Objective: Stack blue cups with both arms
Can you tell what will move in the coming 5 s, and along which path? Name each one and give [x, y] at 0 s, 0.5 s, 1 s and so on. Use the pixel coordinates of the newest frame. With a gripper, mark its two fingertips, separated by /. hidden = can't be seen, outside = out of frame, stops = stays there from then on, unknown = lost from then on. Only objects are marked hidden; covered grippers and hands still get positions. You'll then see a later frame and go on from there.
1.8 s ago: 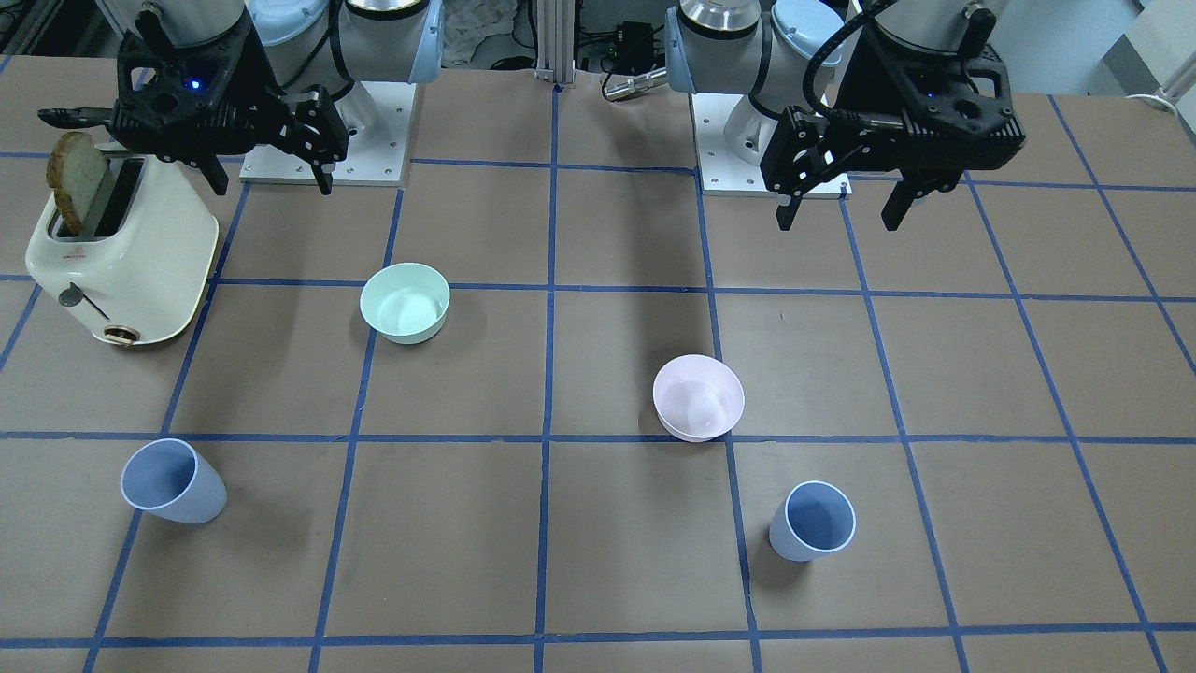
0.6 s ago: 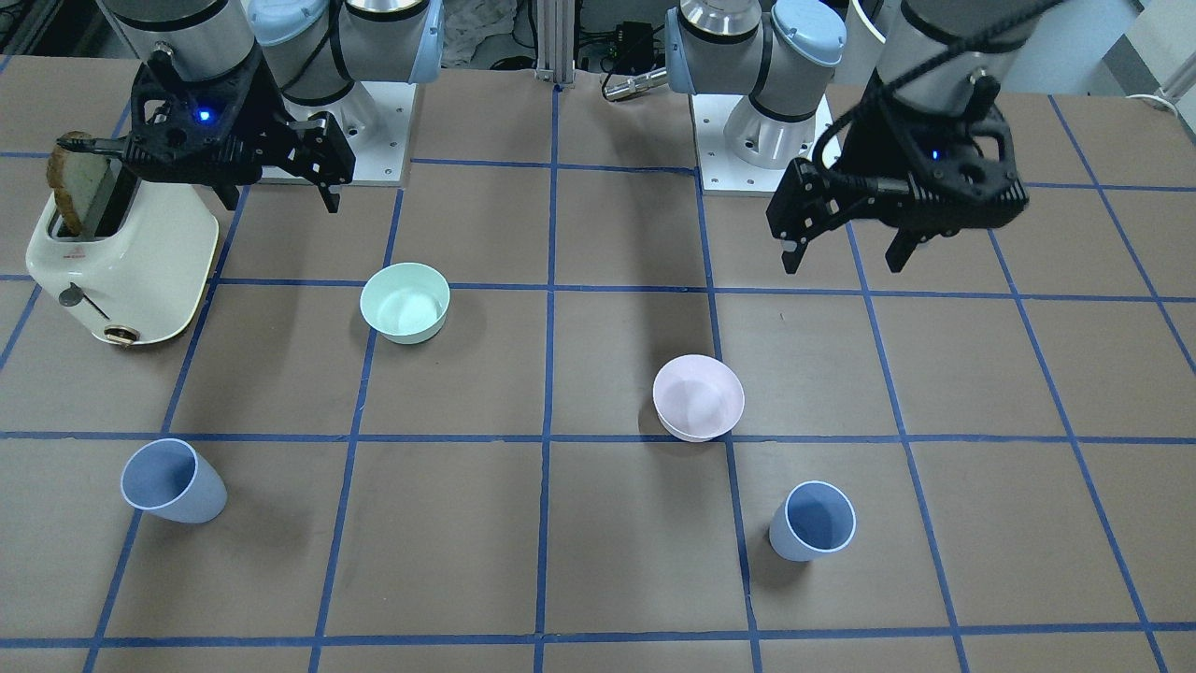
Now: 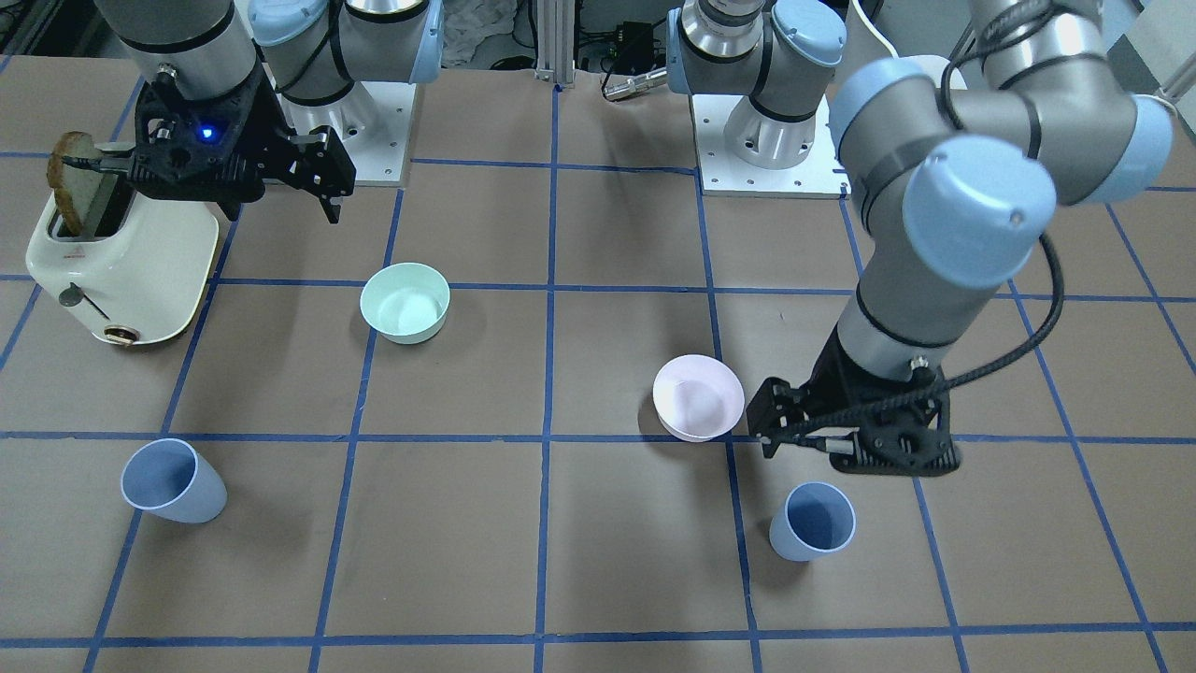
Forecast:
blue cup: [813, 522] [813, 522] [813, 522] [813, 522] [807, 516] [743, 450] [658, 405] [572, 393] [552, 387] [547, 363] [553, 326]
blue cup: [174, 480] [174, 480] [174, 480] [174, 480] [174, 480] [174, 480] [170, 477] [164, 468] [170, 457] [181, 446] [195, 435]
robot's left gripper: [858, 450]/[771, 448] [833, 524]/[752, 515] [814, 532]/[755, 524] [788, 529]/[785, 529] [788, 502]/[785, 501] [746, 429]/[743, 429] [616, 401]/[612, 401] [538, 397]/[535, 397] [514, 391]/[511, 391] [532, 321]/[529, 322] [533, 305]/[530, 305]
robot's right gripper: [333, 218]/[242, 216] [290, 279]/[199, 275] [198, 359]/[104, 364] [165, 421]/[73, 431] [154, 475]/[67, 484] [167, 484]/[97, 491] [140, 484]/[133, 484] [128, 473]/[124, 474] [137, 458]/[133, 459] [155, 445]/[151, 445] [166, 439]/[162, 440]

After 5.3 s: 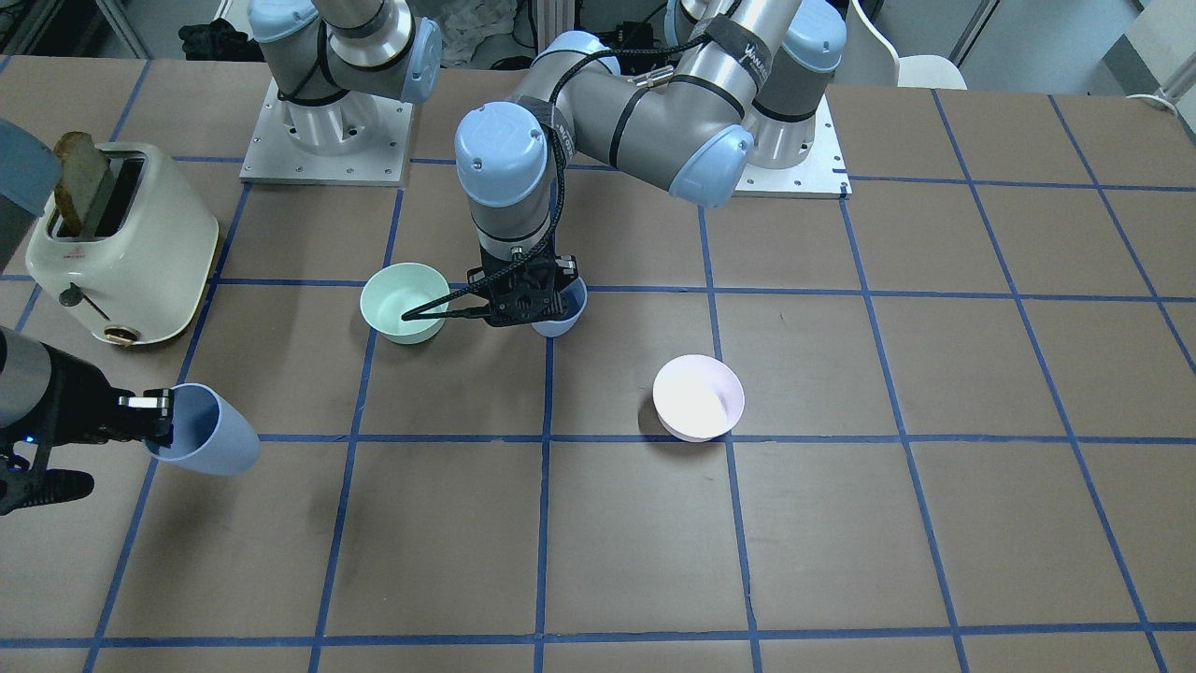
blue cup: [204, 428] [205, 428] [236, 400] [318, 340] [440, 260] [477, 257] [513, 255] [530, 258] [532, 266] stops
robot's left gripper: [531, 306]/[527, 306] [561, 309]/[508, 317] [679, 333]/[598, 344] [818, 314]/[722, 303] [847, 254]/[749, 243] [854, 235]/[759, 228] [860, 228]/[764, 222] [868, 226]/[771, 222] [868, 226]/[771, 221] [866, 224]/[769, 219] [859, 209]/[765, 204]
robot's right gripper: [170, 435]/[166, 436] [173, 434]/[168, 434] [183, 421]/[179, 422] [280, 345]/[275, 345] [411, 258]/[407, 259] [480, 250]/[476, 250] [495, 249]/[491, 249] [501, 250]/[497, 250] [507, 255]/[496, 256] [523, 260]/[456, 265] [453, 275]/[367, 274]

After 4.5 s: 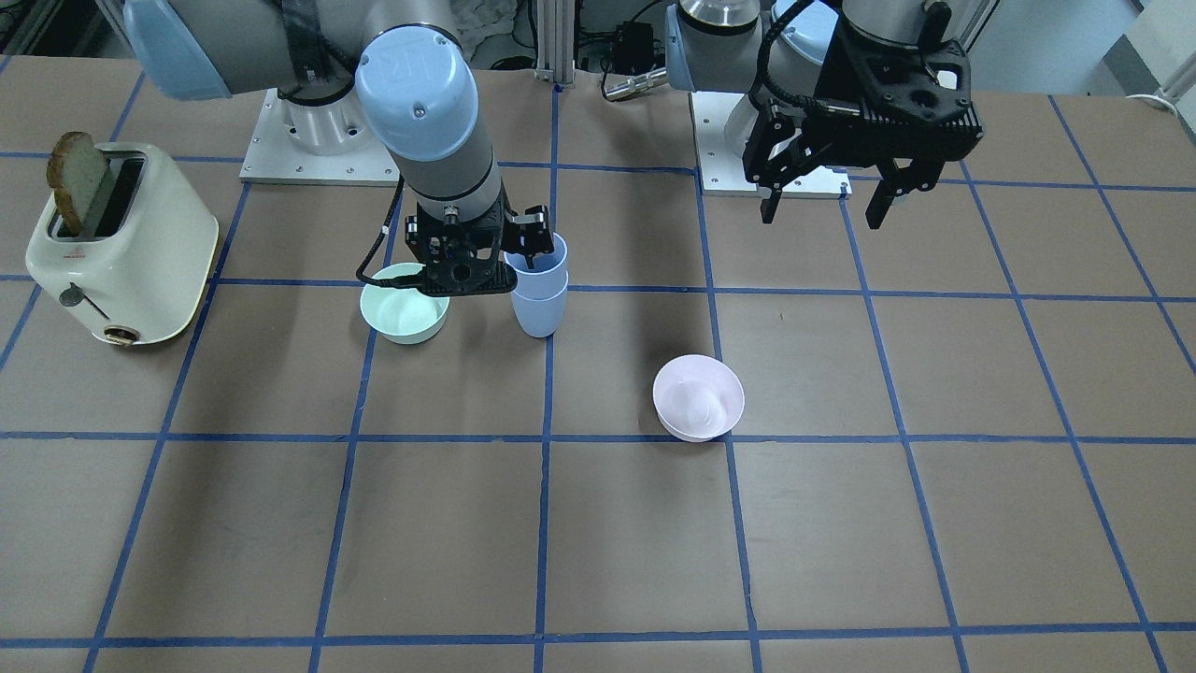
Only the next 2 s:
robot's right gripper: [524, 260]/[461, 264] [457, 275]/[371, 274] [376, 243]/[284, 237] [339, 215]/[246, 206] [328, 217]/[236, 207]

